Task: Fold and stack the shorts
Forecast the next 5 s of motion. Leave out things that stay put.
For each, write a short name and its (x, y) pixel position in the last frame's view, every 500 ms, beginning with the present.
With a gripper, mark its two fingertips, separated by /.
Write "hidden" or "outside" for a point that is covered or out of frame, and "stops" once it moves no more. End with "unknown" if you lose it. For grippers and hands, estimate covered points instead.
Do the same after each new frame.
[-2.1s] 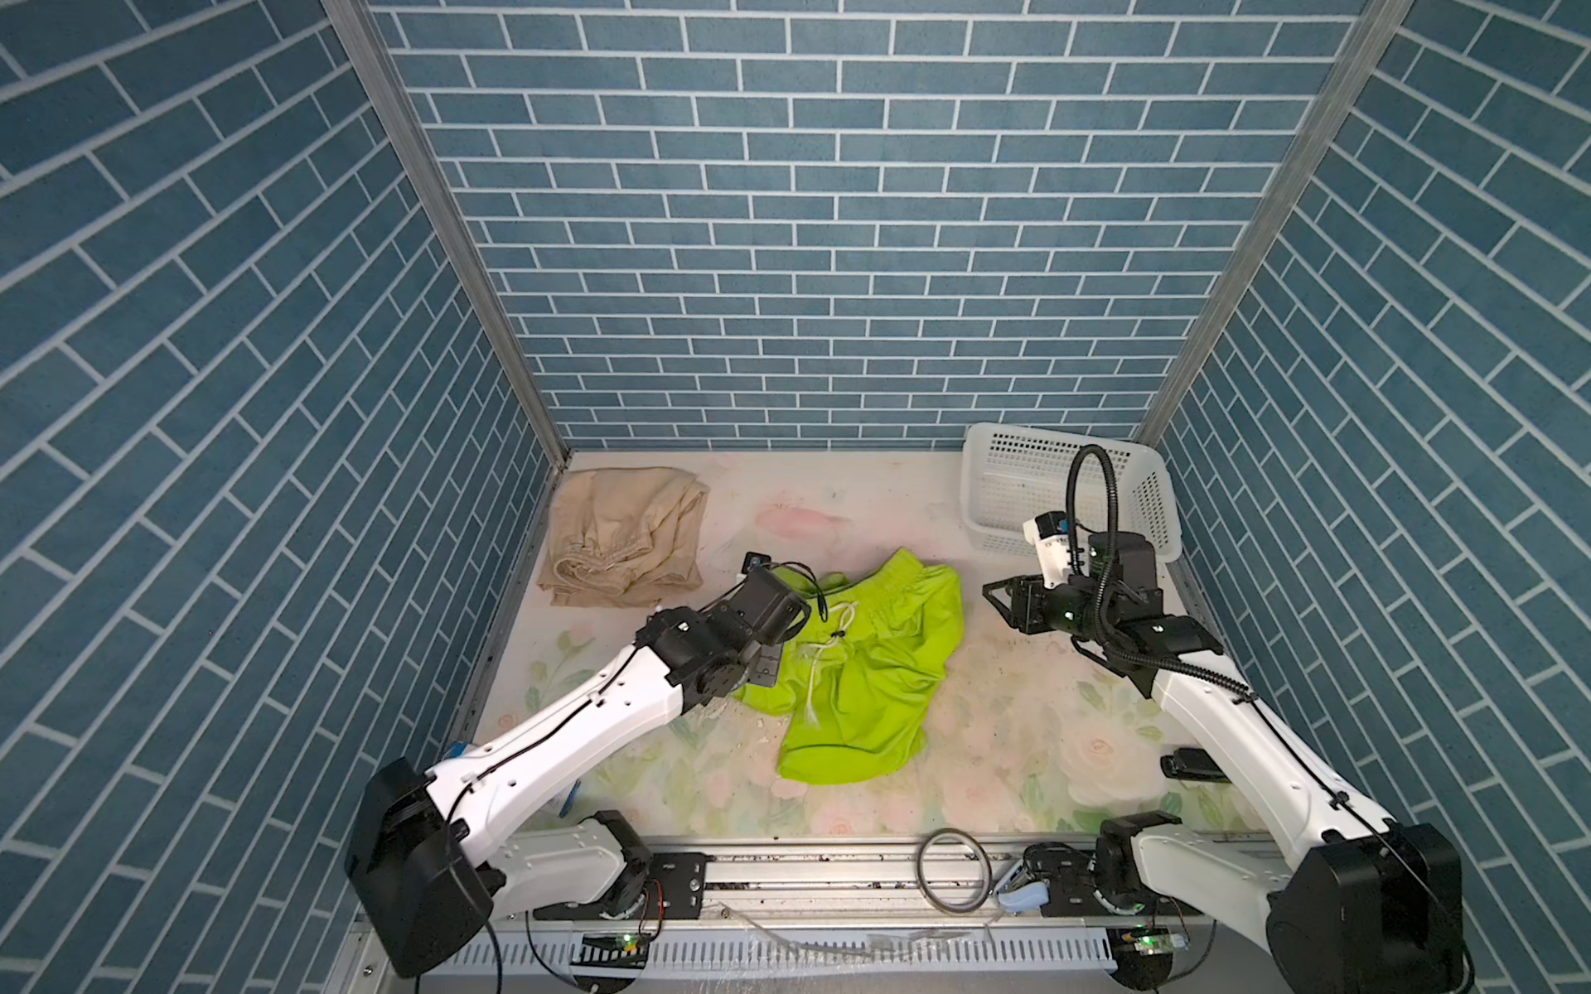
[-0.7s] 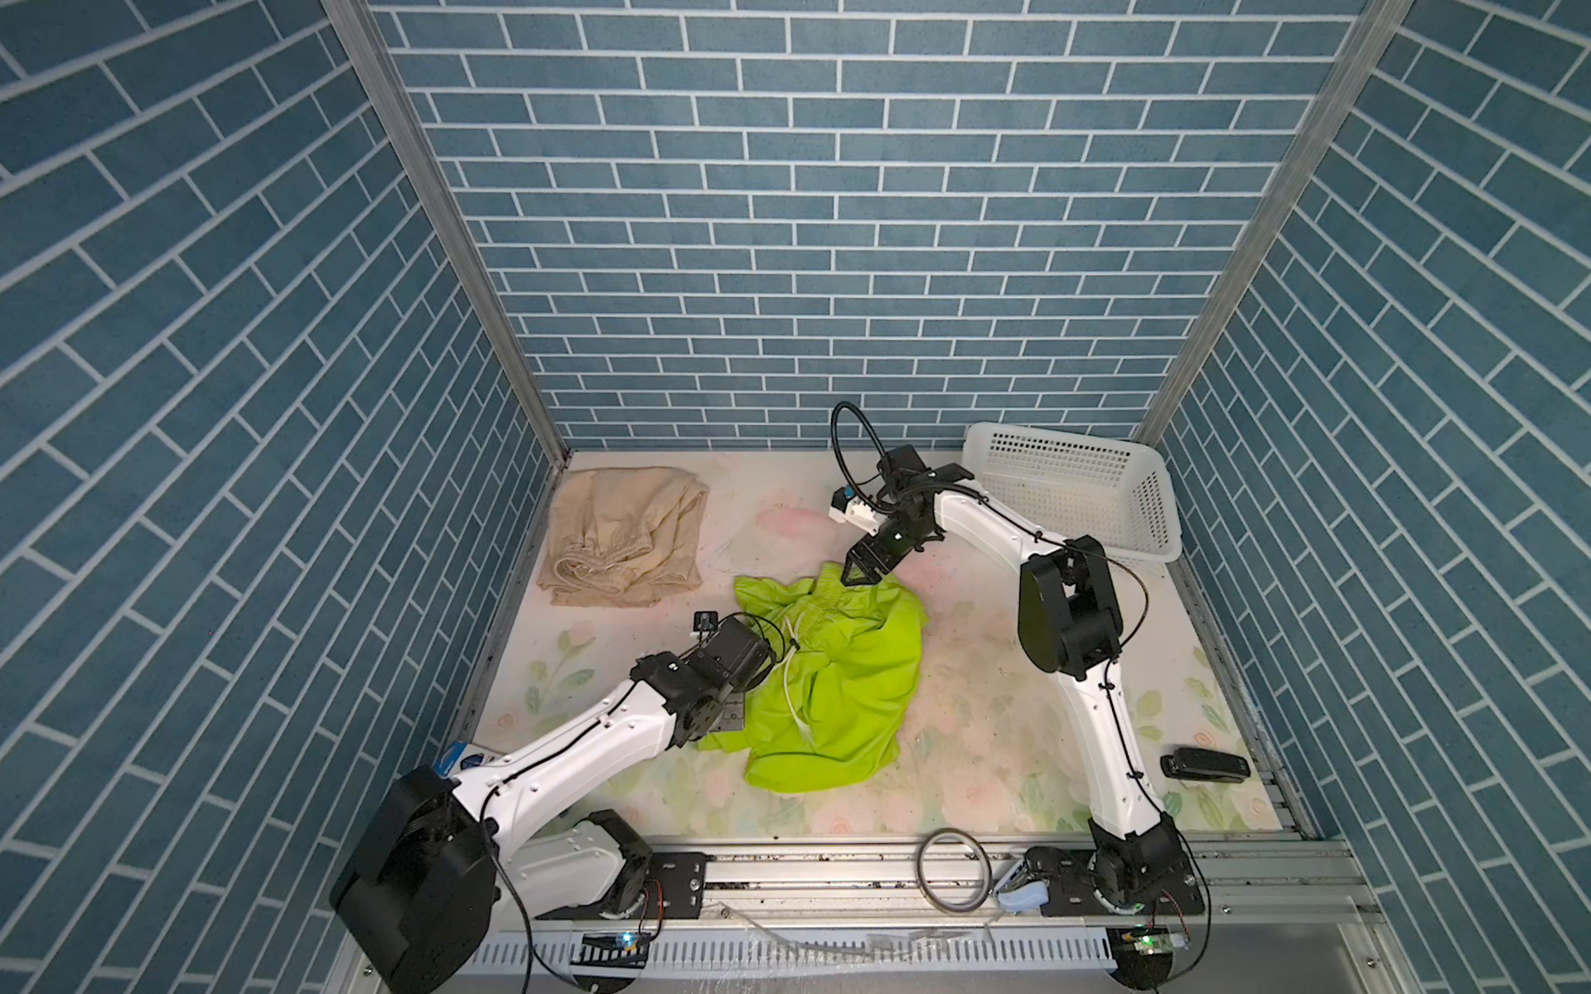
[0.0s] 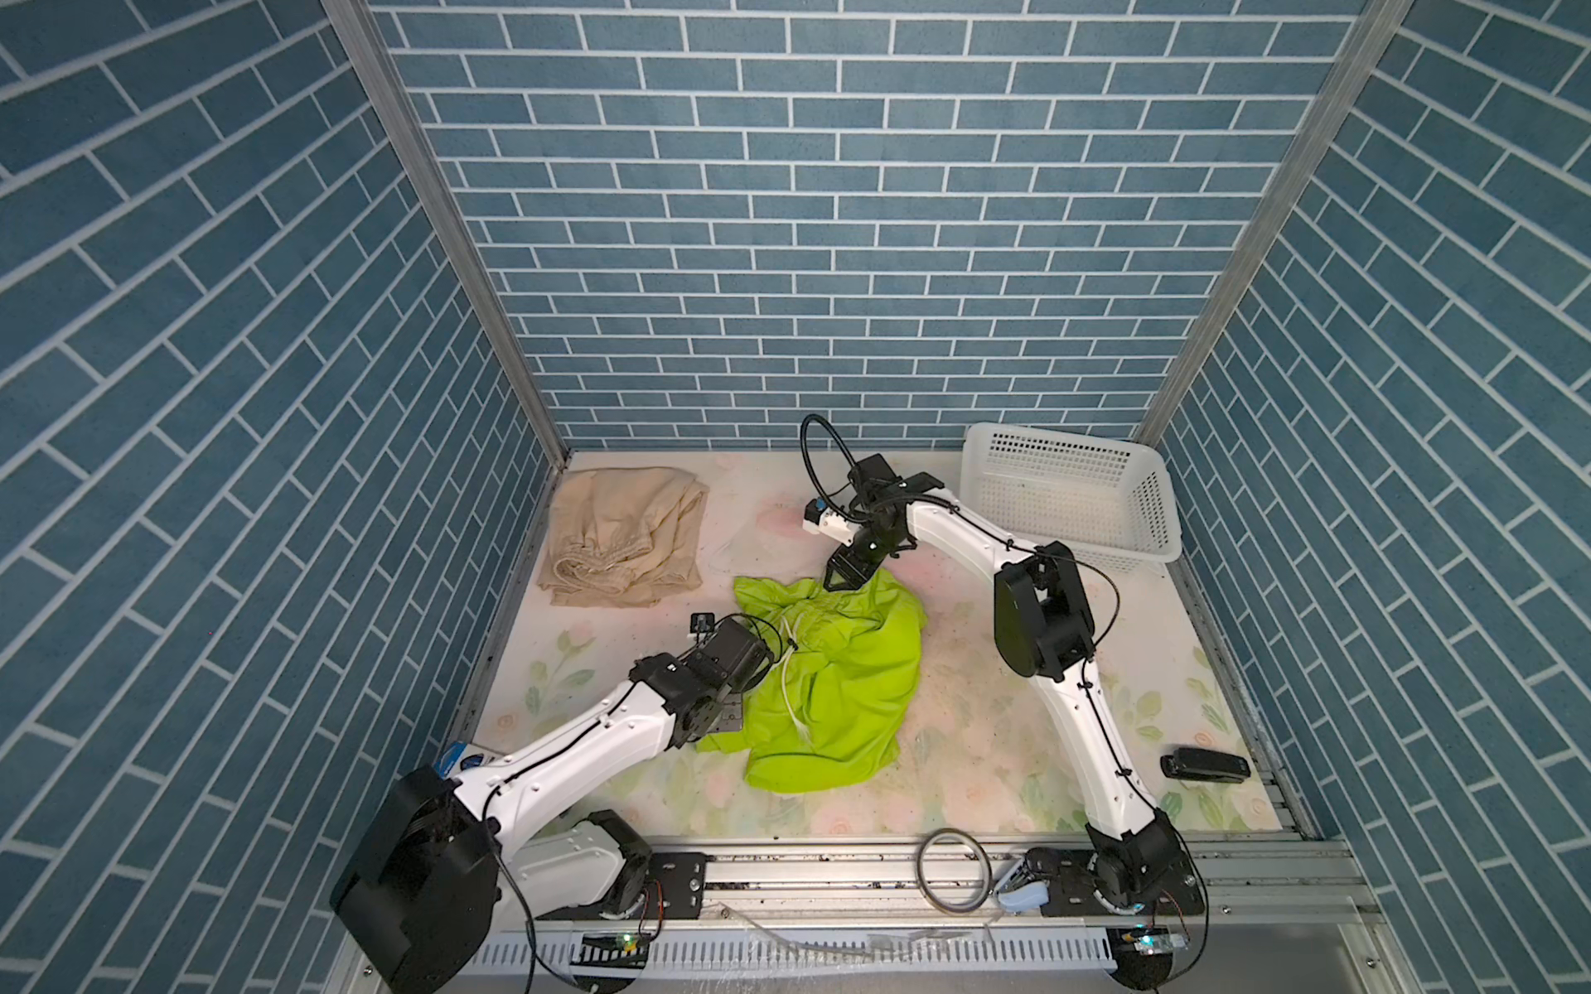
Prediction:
lime green shorts: (828, 673) (824, 625) (820, 576) (815, 527) (813, 570) (810, 604) stops
white plastic basket: (1069, 492) (1069, 492) (1069, 492) (1069, 492) (1069, 492) (1069, 492) (1069, 492) (1069, 492) (1069, 492) (1069, 494) (1096, 515)
robot's left gripper: (710, 701)/(712, 701) (707, 681)/(709, 681) (702, 589)/(704, 589) (679, 435)/(682, 436) (635, 452)/(639, 453) (660, 453)/(663, 453) (683, 476)/(686, 477) (621, 454)/(681, 458) (622, 478)/(686, 477) (632, 532)/(694, 524) (629, 546)/(692, 536)
robot's right gripper: (827, 587)/(841, 569) (841, 571)/(842, 570) (904, 473)/(905, 472) (963, 398)/(965, 397) (1023, 398)/(1025, 396) (923, 431)/(925, 430) (887, 455)/(888, 454) (925, 459)/(957, 447) (996, 539)/(1038, 518) (1010, 548)/(1047, 528) (1015, 526)/(1028, 521)

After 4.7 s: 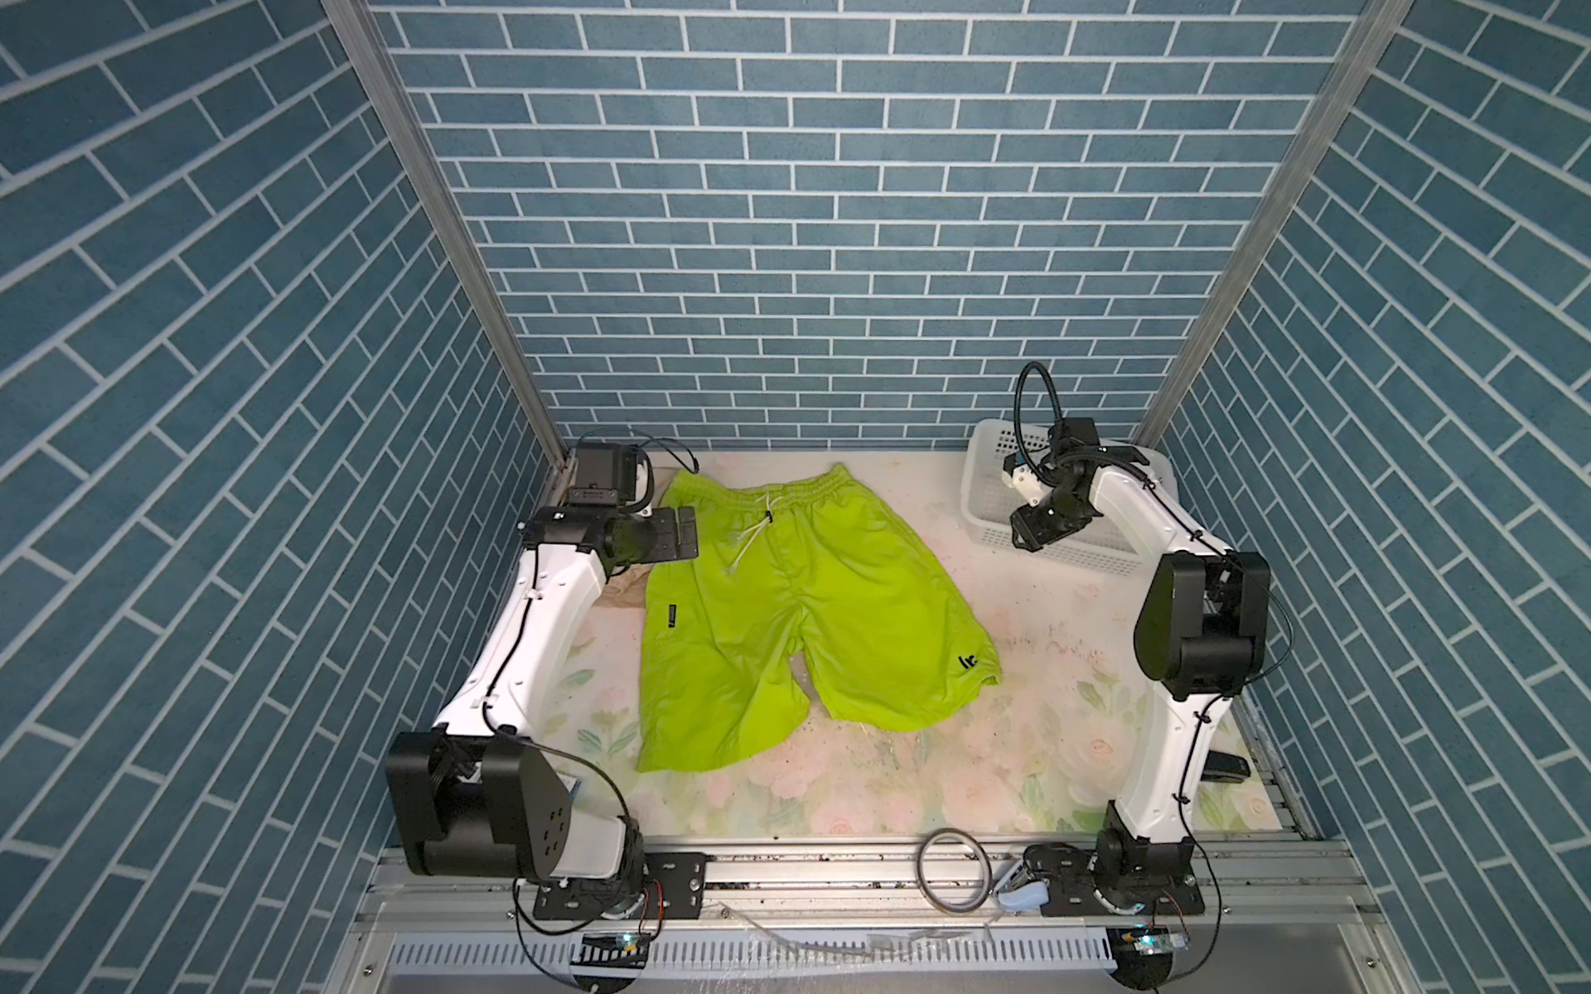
white plastic basket: (1069, 495) (1110, 522) (1119, 507) stops
robot's left gripper: (629, 538)/(693, 530) (632, 554)/(694, 543) (630, 570)/(693, 556) (695, 608)/(756, 603) (753, 702)/(814, 712) (786, 730)/(788, 730) (841, 718)/(841, 718) (821, 733)/(821, 733) (783, 706)/(783, 706) (828, 711)/(829, 711) (814, 725)/(814, 725)
robot's right gripper: (1015, 544)/(1039, 533) (1017, 515)/(1027, 512) (1026, 478)/(1037, 477) (1012, 504)/(1045, 505) (951, 667)/(986, 662) (969, 637)/(969, 637) (980, 571)/(990, 571) (966, 657)/(1002, 655) (981, 657)/(982, 657) (1010, 598)/(1022, 598) (973, 666)/(1028, 675)

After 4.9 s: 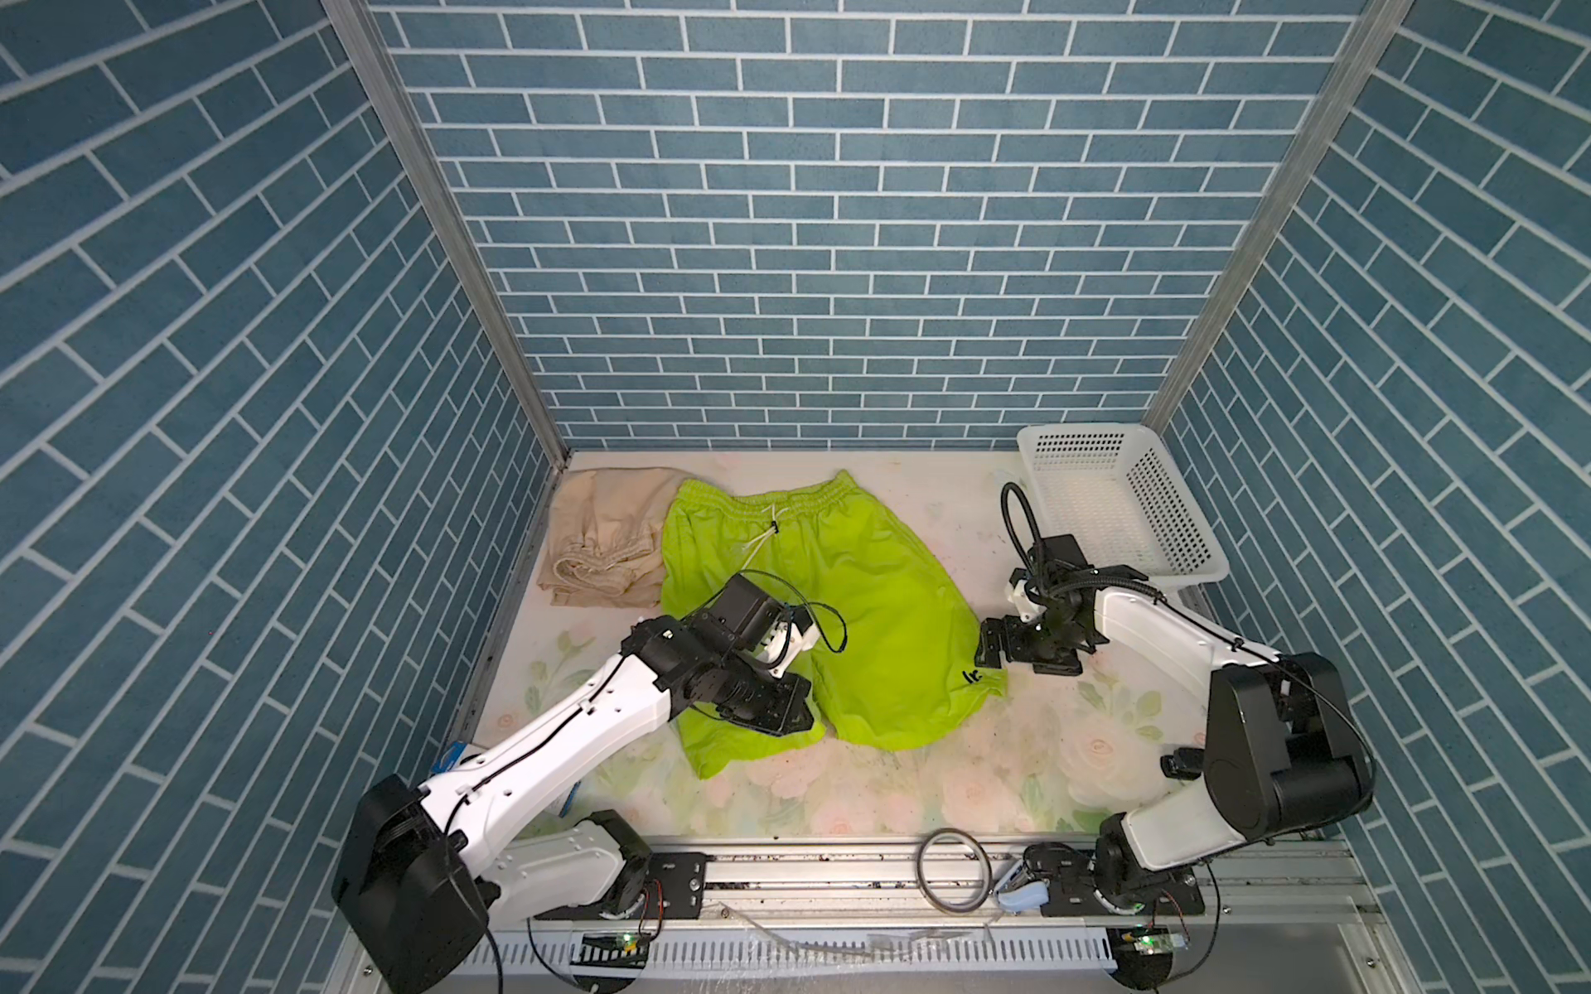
lime green shorts: (818, 621) (818, 621) (818, 621) (826, 617) (829, 622) (830, 624) (832, 625) (845, 626) stops
robot's left gripper: (816, 723)/(816, 723) (810, 731)/(810, 732) (803, 734)/(804, 734) (876, 737)/(885, 741) (727, 584)/(791, 586) (668, 504)/(724, 509) (684, 506)/(713, 509) (678, 531)/(679, 531) (667, 504)/(721, 509) (694, 539)/(735, 543) (690, 549)/(692, 549)
robot's right gripper: (978, 662)/(1033, 669) (957, 664)/(1011, 672) (988, 677)/(989, 677) (1005, 587)/(1027, 588) (938, 616)/(968, 612) (849, 721)/(871, 703) (865, 733)/(866, 732) (921, 714)/(922, 714) (939, 719)/(940, 719) (942, 722)/(942, 722) (957, 702)/(958, 702)

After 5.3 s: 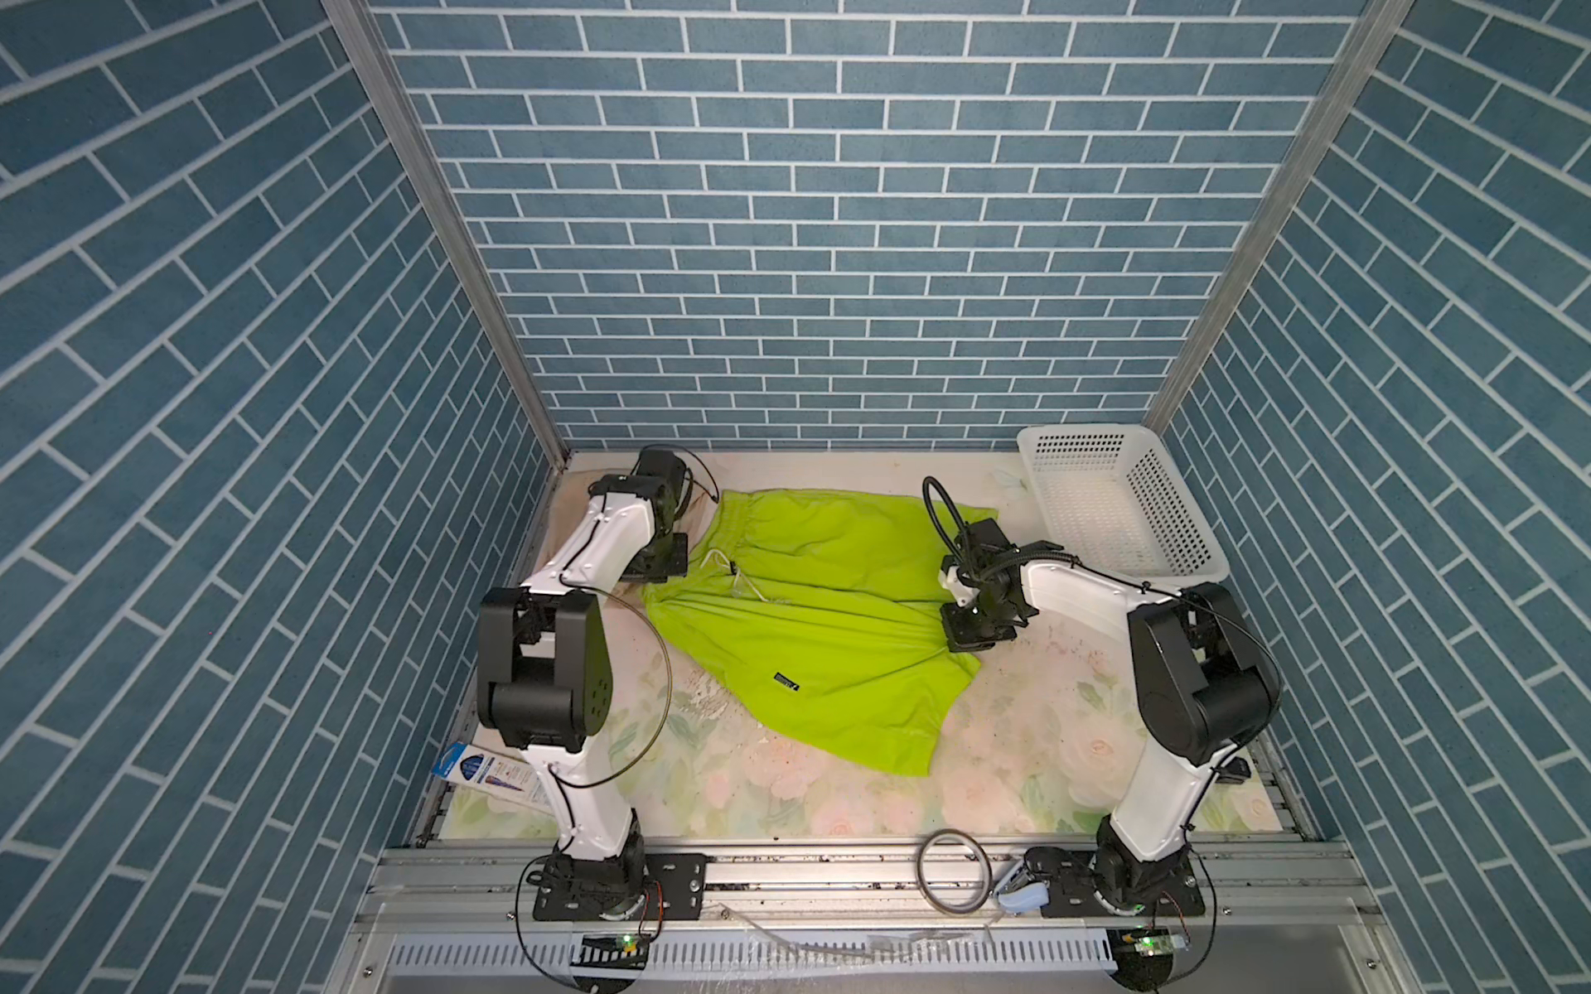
robot's left gripper: (651, 572)/(653, 572) (632, 605)/(694, 594) (610, 651)/(673, 631) (624, 675)/(677, 648) (658, 647)/(659, 646) (630, 664)/(670, 644) (651, 652)/(653, 651) (673, 625)/(675, 624) (658, 660)/(661, 659) (655, 672)/(658, 672) (657, 642)/(660, 641)
robot's right gripper: (953, 649)/(954, 649) (965, 633)/(988, 631) (966, 733)/(999, 736) (948, 751)/(971, 752) (966, 736)/(967, 737) (973, 731)/(974, 731) (988, 697)/(989, 697) (1043, 644)/(1045, 644) (1067, 636)/(1069, 636) (1069, 611)/(1070, 611) (1011, 535)/(1013, 535)

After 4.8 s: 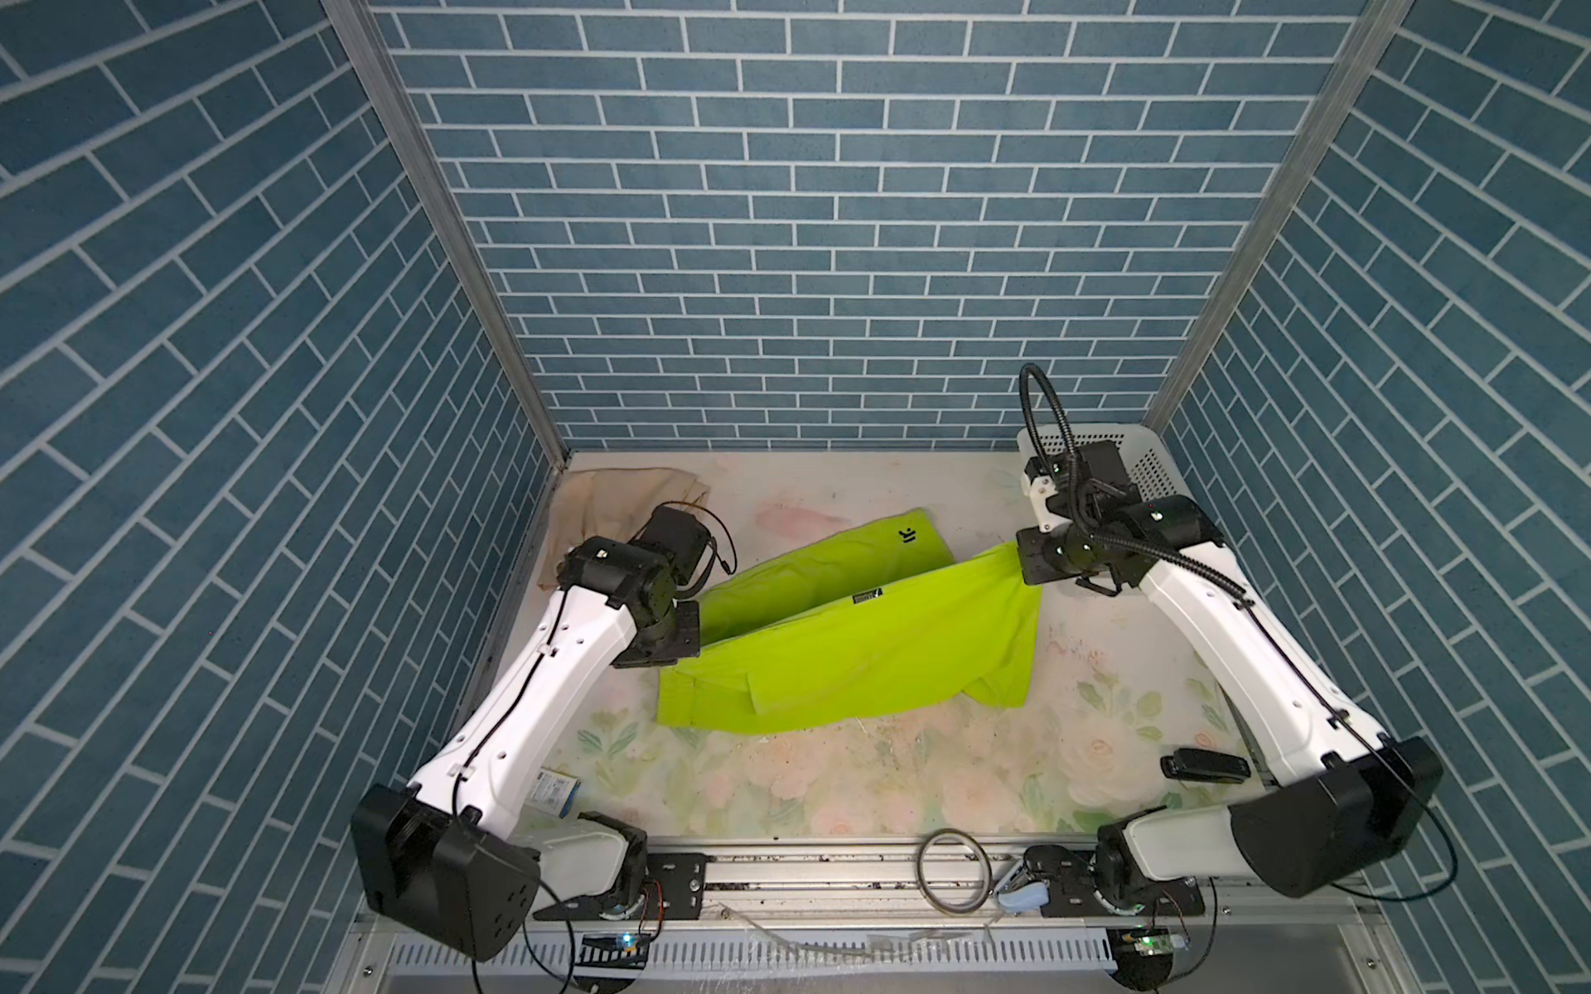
lime green shorts: (860, 631) (857, 622) (850, 616) (842, 617) stops
robot's left gripper: (664, 651)/(667, 651) (660, 636)/(662, 635) (658, 616)/(661, 616) (657, 620)/(659, 620) (594, 611)/(655, 601) (609, 599)/(673, 579) (676, 651)/(733, 631) (653, 660)/(710, 642) (659, 656)/(715, 638) (651, 639)/(711, 622) (637, 651)/(698, 636)
robot's right gripper: (1034, 556)/(1035, 556) (991, 511)/(992, 511) (974, 498)/(975, 498) (950, 512)/(951, 512) (957, 500)/(987, 497) (992, 577)/(1030, 580) (983, 645)/(1012, 653) (1007, 615)/(1009, 615) (1000, 643)/(1034, 656) (986, 660)/(1016, 677) (992, 633)/(1017, 642)

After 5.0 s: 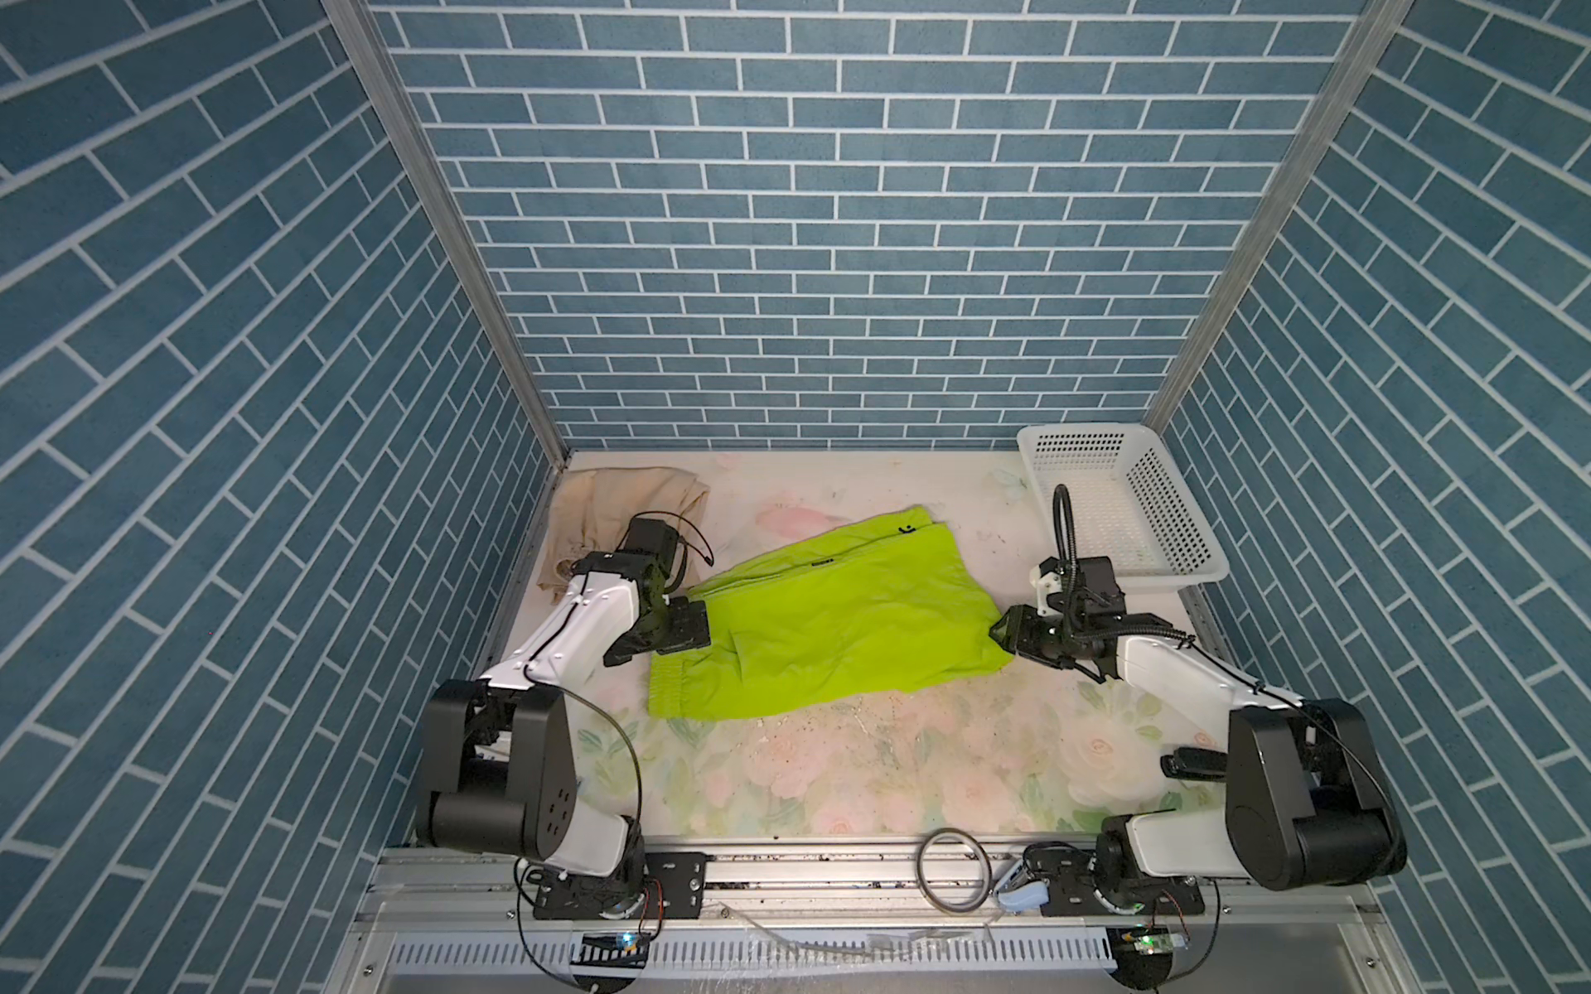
lime green shorts: (833, 619) (833, 619) (833, 619) (833, 620) (842, 642) (888, 649) (878, 625) (880, 603) stops
robot's left gripper: (637, 651)/(698, 636) (640, 637)/(696, 615) (619, 598)/(680, 575) (678, 600)/(734, 587) (658, 591)/(716, 579) (703, 595)/(755, 586) (742, 590)/(792, 588) (741, 591)/(790, 591) (723, 569)/(776, 567) (584, 586)/(648, 560) (593, 648)/(647, 611)
robot's right gripper: (992, 632)/(1017, 642) (966, 606)/(1003, 616) (949, 581)/(975, 588) (932, 571)/(939, 573) (974, 623)/(975, 623) (1010, 612)/(1012, 613) (975, 580)/(976, 580) (968, 534)/(981, 535) (950, 534)/(980, 524) (774, 681)/(788, 642) (740, 711)/(746, 664)

